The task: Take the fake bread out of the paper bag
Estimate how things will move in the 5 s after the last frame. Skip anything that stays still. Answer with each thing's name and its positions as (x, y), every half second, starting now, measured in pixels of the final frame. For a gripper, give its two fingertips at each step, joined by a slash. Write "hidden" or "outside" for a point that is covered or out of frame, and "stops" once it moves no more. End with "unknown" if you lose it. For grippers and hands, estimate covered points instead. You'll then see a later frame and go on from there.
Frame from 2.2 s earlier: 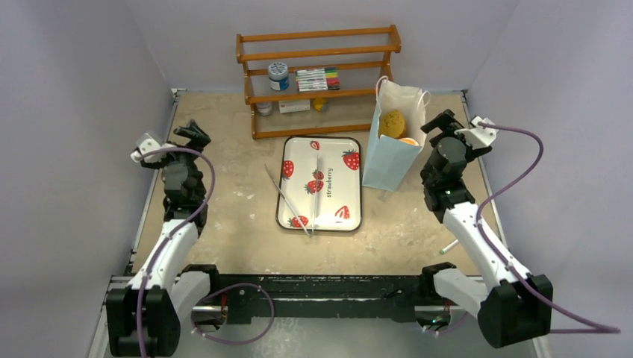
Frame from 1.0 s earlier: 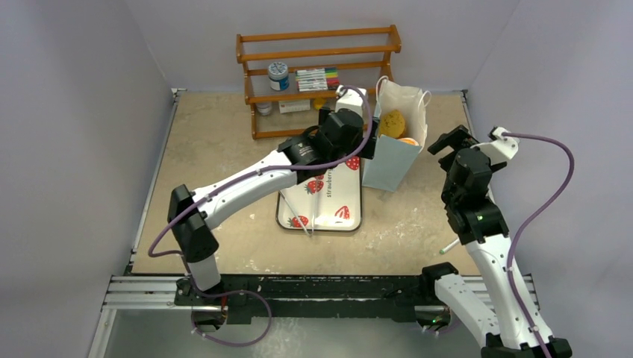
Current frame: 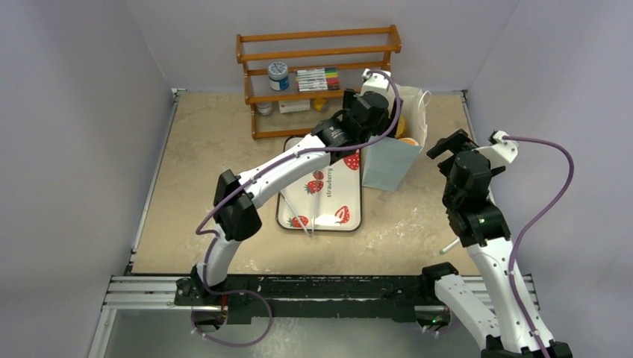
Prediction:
light blue paper bag: (395, 137) (395, 137) (392, 137) (365, 119) (337, 100) (295, 103) (252, 123) (226, 135) (221, 145) (218, 150) (218, 151)
long bread roll: (405, 148) (405, 148) (401, 150) (362, 140) (324, 129) (281, 139) (258, 155) hidden (228, 174) stops
yellow-brown bread slice: (392, 126) (392, 126) (388, 127) (365, 110) (343, 93) (303, 97) (259, 118) (234, 131) (229, 142) (226, 148) (226, 149)
robot's left gripper: (361, 112)/(392, 119) (365, 104)/(395, 109) (373, 115)/(376, 115) (378, 109)/(378, 109) (349, 62)/(350, 62) (269, 42)/(270, 42) (214, 80)/(215, 80) (184, 103)/(185, 103) (181, 115)/(182, 115) (180, 120)/(181, 119) (184, 120)/(185, 120)
robot's right gripper: (443, 139)/(467, 160) (441, 137)/(465, 156) (439, 135)/(464, 154) (442, 136)/(468, 155) (440, 138)/(467, 156) (419, 139)/(445, 150) (345, 166)/(372, 165) (305, 192)/(332, 184) (293, 204)/(318, 193) stops

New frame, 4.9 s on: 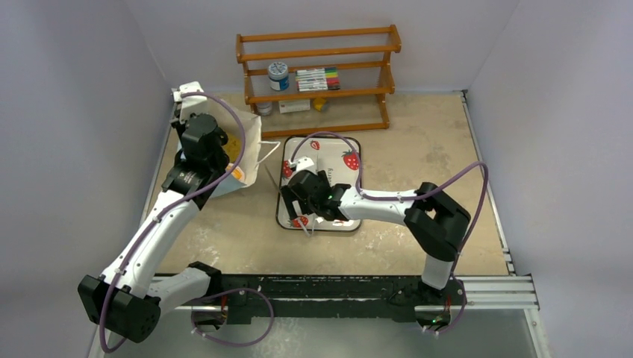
light blue paper bag: (218, 150) (221, 155) (224, 160) stops
long bread roll: (228, 173) (229, 177) (231, 180) (230, 183) (229, 185) stops
yellow-brown bread slice: (226, 148) (228, 153) (231, 157) (233, 160) (234, 163) stops
metal tongs: (302, 198) (301, 198) (300, 198) (304, 200) (309, 203) (315, 206) (312, 202) (308, 197) (309, 195) stops
robot's left gripper: (183, 120)/(184, 120) (188, 121)/(189, 121) (195, 130)/(196, 130) (199, 134)/(200, 133) (202, 136)/(203, 136) (205, 137)/(206, 137) (207, 137)/(208, 137) (207, 137)/(208, 137) (209, 137)/(210, 137) stops
robot's right gripper: (292, 208)/(317, 197) (290, 209)/(314, 198) (290, 209)/(310, 200) (303, 214)/(320, 206) (311, 211)/(327, 203) (313, 217)/(328, 211) (310, 216)/(324, 210) (299, 213)/(319, 204) (300, 210)/(315, 204) (312, 207)/(320, 204) (305, 215)/(323, 207)

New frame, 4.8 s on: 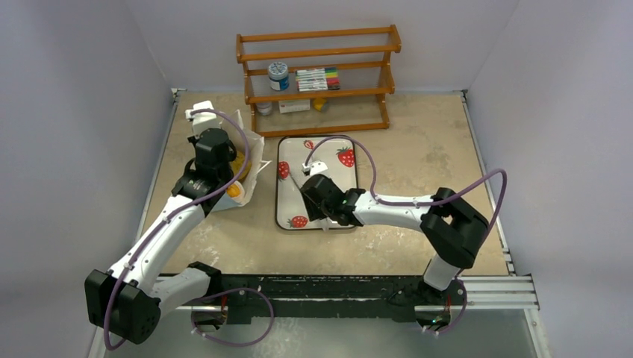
light blue paper bag: (226, 164) (226, 164) (226, 164) (226, 164) (227, 164) (228, 166) (228, 173) (227, 181) stops
long bread roll: (228, 188) (229, 188) (230, 189) (230, 190) (231, 190) (231, 191) hidden hidden (243, 203) stops
metal tongs: (314, 194) (311, 194) (310, 194) (311, 198) (311, 201) (311, 200) (319, 195) (326, 189) (324, 190) (316, 206) (308, 224)
robot's left gripper: (210, 137)/(212, 137) (214, 138)/(215, 137) (214, 138)/(215, 138) (219, 139)/(219, 139) (219, 140)/(220, 140) (222, 141)/(223, 141) (232, 147)/(233, 147) (246, 161)/(247, 161) (248, 172)/(248, 172) stops
robot's right gripper: (310, 210)/(323, 204) (302, 214)/(321, 205) (314, 209)/(317, 208) (308, 213)/(324, 205) (302, 215)/(326, 204) (308, 212)/(319, 207) (312, 207)/(321, 203) (323, 199)/(331, 196) (326, 192)/(334, 188) (316, 217)/(322, 213) (311, 234)/(316, 229)

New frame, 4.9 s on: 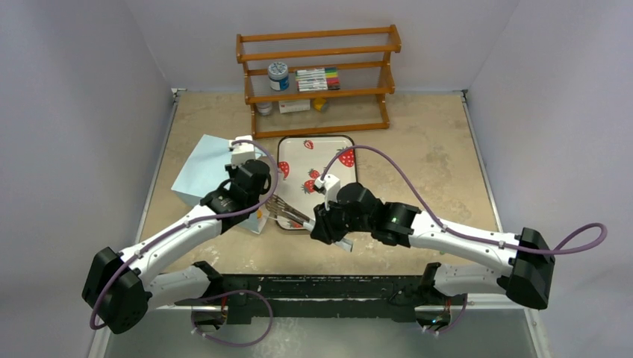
light blue paper bag: (224, 181) (224, 181) (224, 182) (225, 182) (225, 181) (225, 181) (225, 181) (226, 180) (226, 180) (221, 180) (210, 178)
long bread roll: (243, 203) (243, 203) (243, 203) (243, 203) (243, 203) (243, 203) hidden (244, 205) (244, 205) (251, 201) (257, 201)
metal tongs: (309, 223) (302, 226) (300, 228) (298, 229) (297, 229) (295, 229) (289, 230) (280, 229) (280, 227) (289, 222) (299, 221)
robot's left gripper: (246, 171)/(247, 171) (247, 172)/(248, 172) (248, 173)/(249, 173) (249, 173)/(250, 173) (249, 172)/(250, 172) (250, 173)/(251, 173) (251, 174)/(252, 174) (253, 173)/(254, 173) (252, 173)/(252, 173) (243, 171)/(244, 171) (232, 168)/(233, 168)
robot's right gripper: (311, 234)/(316, 229) (305, 237)/(310, 232) (301, 244)/(307, 237) (303, 242)/(309, 234) (306, 241)/(313, 232) (301, 241)/(308, 231) (293, 241)/(300, 231) (282, 238)/(289, 228) (283, 235)/(286, 230) (294, 228)/(298, 223) (304, 231)/(308, 226)

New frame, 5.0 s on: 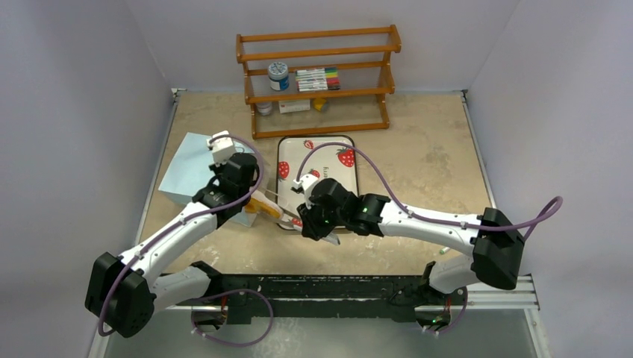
light blue paper bag: (210, 178) (206, 178) (205, 180) (203, 183) stops
long bread roll: (257, 201) (256, 201) (262, 201) (277, 191) (292, 181) (302, 165) (300, 160) (294, 167) stops
metal tongs: (300, 222) (297, 220) (305, 222) (317, 218) (328, 214) (329, 205) (318, 200) (307, 207) (298, 223) (296, 229) (296, 229)
robot's left gripper: (231, 168)/(232, 167) (228, 166)/(229, 165) (226, 166)/(227, 165) (221, 167)/(222, 166) (214, 165)/(215, 165) (213, 166)/(214, 166) (215, 165)/(216, 165) stops
robot's right gripper: (304, 231)/(309, 226) (301, 229)/(306, 224) (310, 231)/(314, 225) (323, 233)/(327, 228) (338, 228)/(344, 224) (331, 223)/(338, 222) (317, 205)/(323, 205) (305, 212)/(316, 214) (301, 213)/(315, 214) (286, 216)/(311, 212) (285, 228)/(311, 221)

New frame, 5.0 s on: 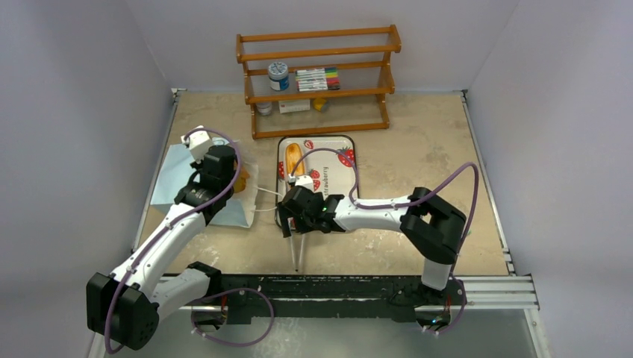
light blue paper bag: (204, 187) (204, 187) (203, 187) (202, 187) (202, 187) (202, 187) (202, 187) (202, 188) (203, 190) (199, 192) (191, 199)
yellow-brown bread slice: (233, 179) (233, 179) (232, 179) (232, 179) (232, 179) (232, 179) (232, 179) (232, 180) (233, 183) (231, 185) (224, 192)
metal tongs: (296, 229) (300, 227) (304, 232) (307, 239) (307, 240) (307, 240) (313, 243) (320, 245) (326, 246) (317, 231) (295, 196)
robot's left gripper: (218, 164)/(219, 163) (217, 163)/(218, 163) (216, 164)/(217, 163) (215, 164)/(216, 164) (215, 165)/(216, 165) (215, 166)/(216, 165) (215, 166)/(216, 165) (214, 167)/(215, 166) (216, 171)/(217, 170) (213, 174)/(214, 174) (203, 181)/(204, 180)
robot's right gripper: (285, 229)/(311, 222) (293, 229)/(307, 225) (295, 233)/(311, 228) (298, 238)/(314, 232) (297, 247)/(316, 239) (303, 254)/(318, 248) (314, 259)/(323, 255) (320, 258)/(329, 254) (326, 255)/(334, 251) (319, 240)/(326, 236) (293, 208)/(300, 205)

